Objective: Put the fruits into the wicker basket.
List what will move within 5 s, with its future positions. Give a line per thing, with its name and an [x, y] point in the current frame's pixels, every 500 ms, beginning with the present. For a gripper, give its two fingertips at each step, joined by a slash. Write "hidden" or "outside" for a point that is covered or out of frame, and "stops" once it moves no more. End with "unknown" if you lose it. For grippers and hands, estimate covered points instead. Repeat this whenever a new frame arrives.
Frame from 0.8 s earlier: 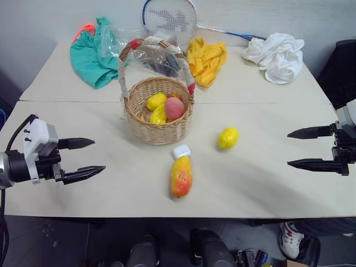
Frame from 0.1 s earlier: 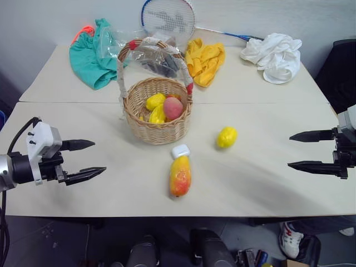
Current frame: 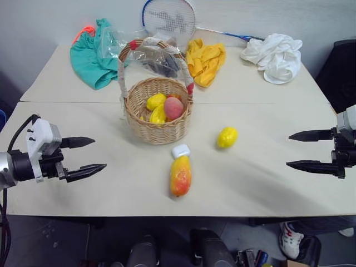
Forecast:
white earbud case: [181, 151] [181, 151] [182, 151] [182, 152] [140, 153] [76, 159] hidden hidden hidden [54, 166] [58, 164]
red and yellow mango: [181, 176] [182, 176] [185, 178] [186, 179] [185, 179] [186, 179] [185, 177] [184, 176] [178, 165] [157, 120] [146, 103]
left gripper: [95, 141]/[107, 165] [147, 136]/[159, 156] [171, 138]/[181, 158] [180, 144]/[188, 159] [141, 147]/[149, 157] [79, 155]/[88, 158] [96, 161]/[99, 183] [124, 162]/[122, 199] [127, 151]/[127, 186] [115, 123]/[123, 153] [115, 111]/[127, 138]
right gripper: [288, 138]/[286, 163] [255, 139]/[253, 165] [246, 141]/[241, 167] [245, 138]/[239, 165] [234, 133]/[229, 160] [217, 128]/[216, 156] [204, 147]/[205, 172] [193, 161]/[193, 186] [184, 154]/[183, 176] [163, 115]/[158, 131] [171, 93]/[164, 112]

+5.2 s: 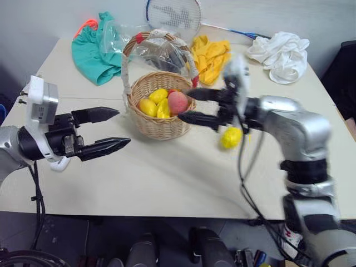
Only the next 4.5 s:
white earbud case: [60, 162] [50, 169] [51, 169] [48, 170] [52, 165] [53, 165] [46, 170] [50, 167] hidden hidden
red and yellow mango: [147, 108] [136, 108] [137, 108] [135, 109] [139, 107] [139, 107] [132, 107] [132, 95] [219, 105] [261, 112]
yellow lemon: [231, 137] [220, 134] [217, 131] [197, 126] [143, 89] [153, 107] [146, 107] [144, 95] [231, 110] [274, 124]
wicker basket: [161, 95] [148, 96] [149, 96] [146, 96] [151, 95] [152, 95] [145, 95] [153, 85] [246, 102] [287, 113]
left gripper: [120, 112]/[131, 140] [154, 122]/[159, 154] [164, 125]/[169, 157] [139, 121]/[149, 150] [100, 102]/[119, 125] [97, 98]/[118, 121] [107, 92]/[127, 116] [115, 89]/[134, 113] [160, 95]/[170, 122] [177, 102]/[180, 130]
right gripper: [185, 93]/[177, 116] [224, 126]/[229, 151] [213, 123]/[216, 140] [197, 117]/[196, 136] [145, 83]/[135, 99] [185, 74]/[169, 90] [178, 69]/[162, 77] [190, 70]/[178, 74] [286, 90]/[274, 93] [344, 119]/[334, 130]

